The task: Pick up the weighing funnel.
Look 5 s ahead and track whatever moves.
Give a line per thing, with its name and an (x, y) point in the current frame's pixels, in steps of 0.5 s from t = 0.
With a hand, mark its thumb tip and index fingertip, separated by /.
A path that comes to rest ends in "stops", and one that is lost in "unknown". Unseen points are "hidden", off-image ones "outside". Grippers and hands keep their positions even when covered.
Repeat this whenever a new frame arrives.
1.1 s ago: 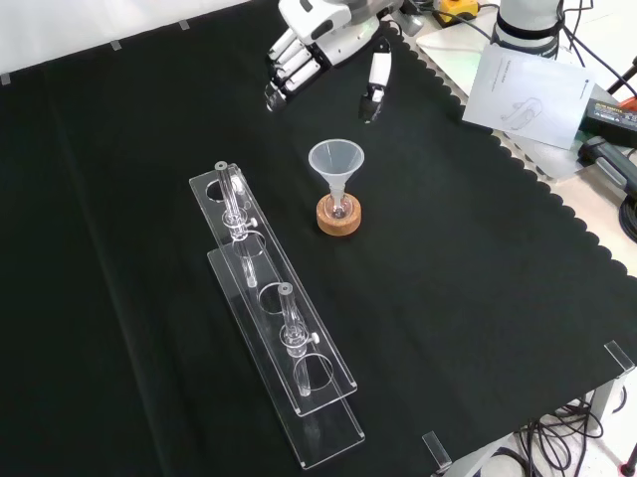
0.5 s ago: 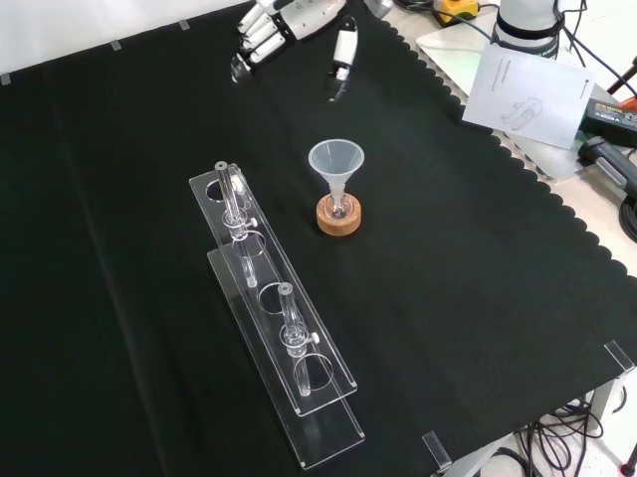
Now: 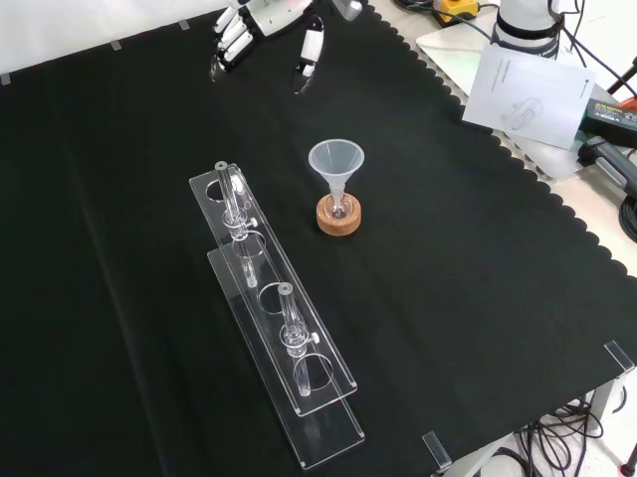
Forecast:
white five-fingered robot hand: (298, 92)/(214, 80) (277, 101)/(201, 89) (269, 128)/(199, 124) (265, 155)/(201, 157) (264, 169)/(204, 172) (265, 175)/(207, 178) (263, 179)/(209, 182) (259, 182)/(209, 186) (255, 181)/(215, 184) (251, 180)/(221, 183) (250, 180)/(223, 183)

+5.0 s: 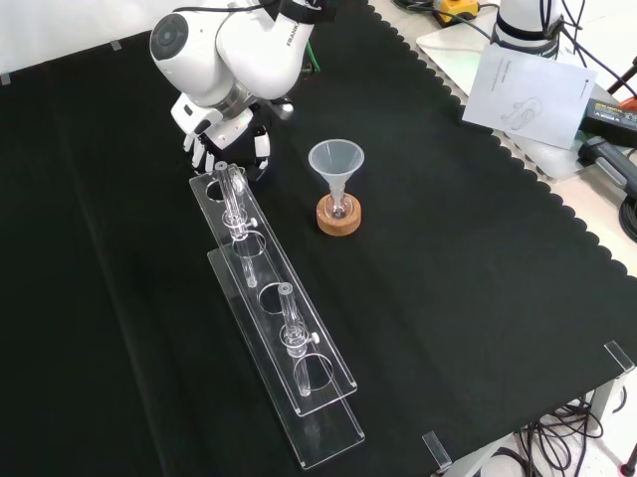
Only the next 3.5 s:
small glass weighing funnel: (238, 186) (238, 186) (238, 186) (239, 186) (240, 186) (236, 178) (233, 164) (231, 153)
white five-fingered robot hand: (250, 180)/(223, 183) (249, 181)/(223, 183) (250, 185)/(223, 186) (251, 188)/(225, 189) (253, 191)/(227, 192) (250, 183)/(224, 184) (247, 169)/(221, 169) (246, 158)/(220, 158)

